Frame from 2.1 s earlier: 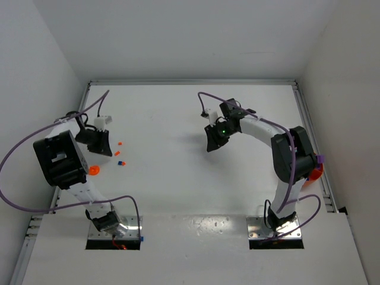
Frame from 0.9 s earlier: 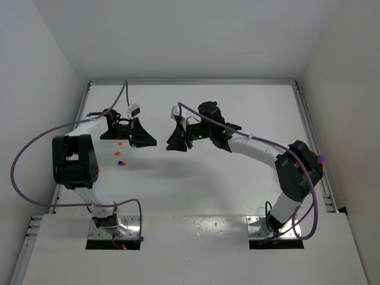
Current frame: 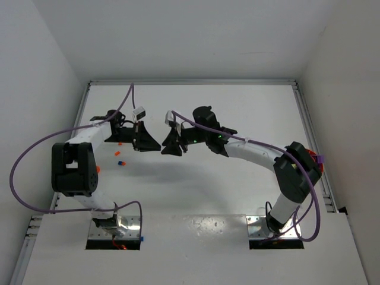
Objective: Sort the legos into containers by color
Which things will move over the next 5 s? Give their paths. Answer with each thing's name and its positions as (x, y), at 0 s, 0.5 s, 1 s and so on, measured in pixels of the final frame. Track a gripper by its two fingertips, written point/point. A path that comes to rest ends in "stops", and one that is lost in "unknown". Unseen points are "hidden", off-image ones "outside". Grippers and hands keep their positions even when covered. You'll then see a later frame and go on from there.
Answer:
robot's left gripper: (161, 148)/(161, 146) (163, 149)/(163, 148) (160, 150)/(159, 142) (143, 118)/(155, 120) (142, 105)/(157, 108) (144, 106)/(155, 110) (144, 111)/(157, 115) (142, 114)/(155, 118) (125, 118)/(139, 121) (114, 164)/(123, 172) (115, 157)/(116, 166)
robot's right gripper: (161, 152)/(161, 145) (160, 151)/(161, 147) (166, 152)/(166, 152) (226, 148)/(227, 147) (293, 145)/(294, 145) (313, 179)/(314, 179) (313, 178)/(313, 178) (310, 175)/(314, 175) (305, 156)/(308, 155) (253, 135)/(255, 134) (235, 137)/(237, 135)

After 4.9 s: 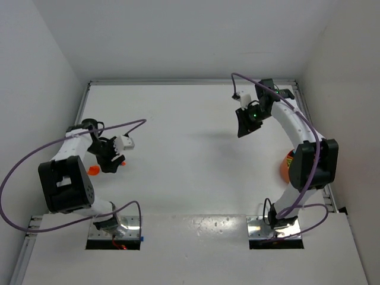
small blue lego: hidden (120, 163) hidden hidden hidden hidden hidden (162, 133) (166, 129) (167, 129) (187, 130)
robot's left gripper: (113, 160)/(116, 172) (118, 155)/(118, 164) (121, 157)/(121, 167) (121, 158)/(122, 168) (122, 162)/(122, 166) (123, 149)/(123, 152) (149, 139)/(149, 141) (161, 133)/(161, 135) (167, 128)/(167, 131) (167, 127)/(168, 129) (154, 117)/(162, 131)
robot's right gripper: (239, 136)/(241, 135) (233, 137)/(235, 136) (233, 138)/(235, 137) (233, 139)/(235, 137) (233, 139)/(235, 138) (226, 139)/(228, 138) (190, 135)/(190, 135) (170, 123)/(170, 129) (163, 126)/(163, 133) (163, 126)/(163, 129) (180, 127)/(180, 128)

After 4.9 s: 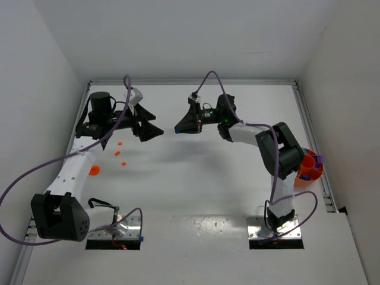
small blue lego: (178, 131) (226, 124) hidden hidden hidden hidden hidden hidden hidden hidden hidden
oblong orange lego: (117, 153) (117, 153) (117, 153) (117, 153) (117, 153) (117, 153) (117, 153) (117, 153) (117, 153) (117, 153) (127, 145)
robot's left gripper: (156, 117)/(163, 131) (149, 114)/(161, 122) (158, 118)/(169, 127) (159, 115)/(170, 124) (158, 115)/(170, 123) (150, 116)/(162, 120) (141, 118)/(153, 126) (114, 146)/(125, 151) (112, 151)/(120, 156) (115, 152)/(119, 155) (121, 153)/(122, 154)
robot's right gripper: (175, 128)/(175, 130) (226, 121)/(228, 120) (294, 155)/(297, 154) (315, 173)/(318, 173) (311, 172)/(314, 172) (309, 172)/(315, 171) (301, 148)/(306, 147) (242, 134)/(245, 132) (229, 133)/(232, 131) (228, 135)/(231, 133) (225, 137)/(228, 135)

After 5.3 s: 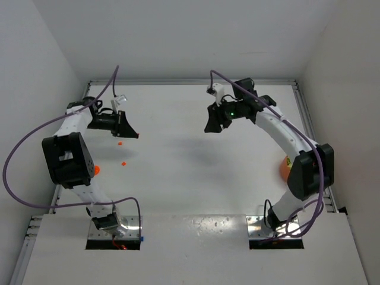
oblong orange lego: (138, 135) (144, 139) (148, 142) (152, 145) hidden hidden hidden hidden hidden hidden hidden
robot's left gripper: (138, 136)/(138, 136) (145, 140)/(145, 139) (148, 143)/(148, 143) (153, 146)/(153, 145) (153, 148)/(153, 143) (135, 132)/(141, 129) (141, 124)/(153, 126) (138, 117)/(154, 123) (137, 111)/(154, 118) (136, 112)/(154, 118) (134, 115)/(152, 122)
robot's right gripper: (205, 130)/(209, 125) (162, 143)/(164, 134) (154, 152)/(155, 139) (152, 151)/(151, 140) (151, 148)/(151, 145) (216, 136)/(217, 133) (293, 139)/(296, 137) (303, 146)/(306, 144) (307, 159)/(310, 158) (307, 165)/(310, 163) (306, 163)/(310, 162)

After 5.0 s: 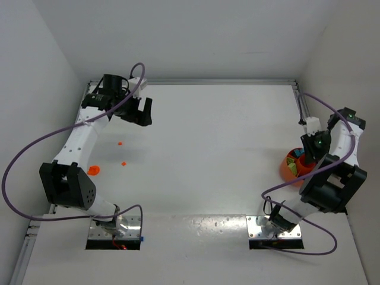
small square orange lego: (120, 143) (120, 143) (120, 143) (120, 143) (120, 143) hidden hidden hidden hidden (133, 145) (160, 139)
robot's left gripper: (133, 115)/(151, 122) (110, 120)/(128, 124) (108, 145)/(118, 148) (110, 137)/(115, 144) (116, 138)/(119, 146) (123, 141)/(125, 148) (123, 141)/(124, 146) (120, 141)/(122, 147) (120, 145)/(120, 145) (134, 145)/(134, 145) (160, 141)/(160, 141)
robot's right gripper: (306, 163)/(311, 161) (307, 153)/(313, 151) (269, 139)/(273, 137) (251, 137)/(254, 135) (247, 138)/(250, 136) (246, 138)/(250, 136) (246, 138)/(250, 137) (246, 138)/(250, 137) (246, 139)/(249, 137) (225, 136)/(228, 134) (185, 137)/(186, 138)

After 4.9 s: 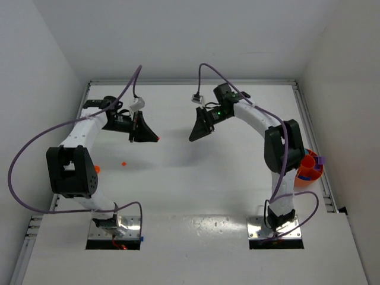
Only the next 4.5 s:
small square orange lego: (159, 138) (168, 143) (170, 137) (170, 137) (171, 138) hidden (197, 135) (242, 131) hidden hidden
robot's left gripper: (157, 139)/(157, 139) (169, 143)/(169, 143) (170, 136)/(170, 136) (170, 137)/(171, 137) (170, 137)/(171, 137) (171, 136)/(173, 141) (168, 135)/(172, 144) (164, 131)/(169, 139) (165, 128)/(171, 135) (165, 127)/(172, 137)
robot's right gripper: (190, 139)/(191, 140) (174, 137)/(176, 142) (168, 134)/(170, 138) (169, 135)/(170, 138) (169, 136)/(170, 138) (170, 138)/(171, 139) (189, 131)/(189, 131) (249, 132)/(249, 132) (308, 146)/(309, 146) (319, 158)/(319, 158)

